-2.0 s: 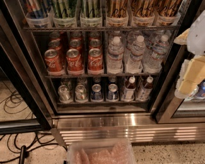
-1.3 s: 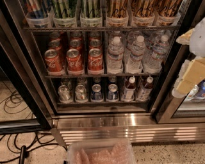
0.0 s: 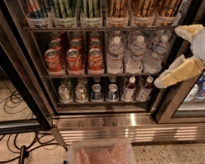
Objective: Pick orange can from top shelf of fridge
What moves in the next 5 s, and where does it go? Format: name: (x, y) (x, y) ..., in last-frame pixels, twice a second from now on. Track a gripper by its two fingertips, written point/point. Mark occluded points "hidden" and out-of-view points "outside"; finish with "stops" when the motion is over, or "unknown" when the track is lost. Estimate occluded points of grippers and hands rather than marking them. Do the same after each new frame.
robot gripper: (156, 84)/(176, 29) (146, 85)/(170, 32) (123, 82)/(153, 31) (105, 77)/(136, 26) (94, 76)/(126, 23) (89, 68)/(127, 17) (87, 58)/(130, 10) (90, 45)/(125, 11) (92, 38)/(119, 13) (92, 33)/(121, 9) (91, 27)/(122, 5)

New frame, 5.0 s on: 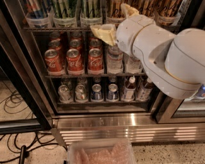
robot gripper: (91, 27)/(122, 5) (95, 23)/(125, 3) (95, 20)/(122, 3) (98, 15)/(125, 0) (101, 14)/(128, 0) (102, 14)/(130, 0) (102, 13)/(129, 0) (102, 11)/(130, 0) (102, 8)/(129, 0) (102, 6)/(129, 0) (104, 4)/(129, 0)

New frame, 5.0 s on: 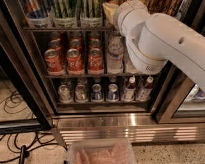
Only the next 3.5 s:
orange soda can: (117, 10) (117, 10) (116, 9) (116, 4) (117, 1) (113, 13) (103, 38) (96, 59)
robot gripper: (104, 4)/(129, 0) (103, 4)/(127, 0) (102, 4)/(126, 0) (103, 0)/(127, 0) (105, 0)/(129, 0) (99, 10)/(125, 6) (88, 38)/(114, 25) (81, 58)/(107, 44)

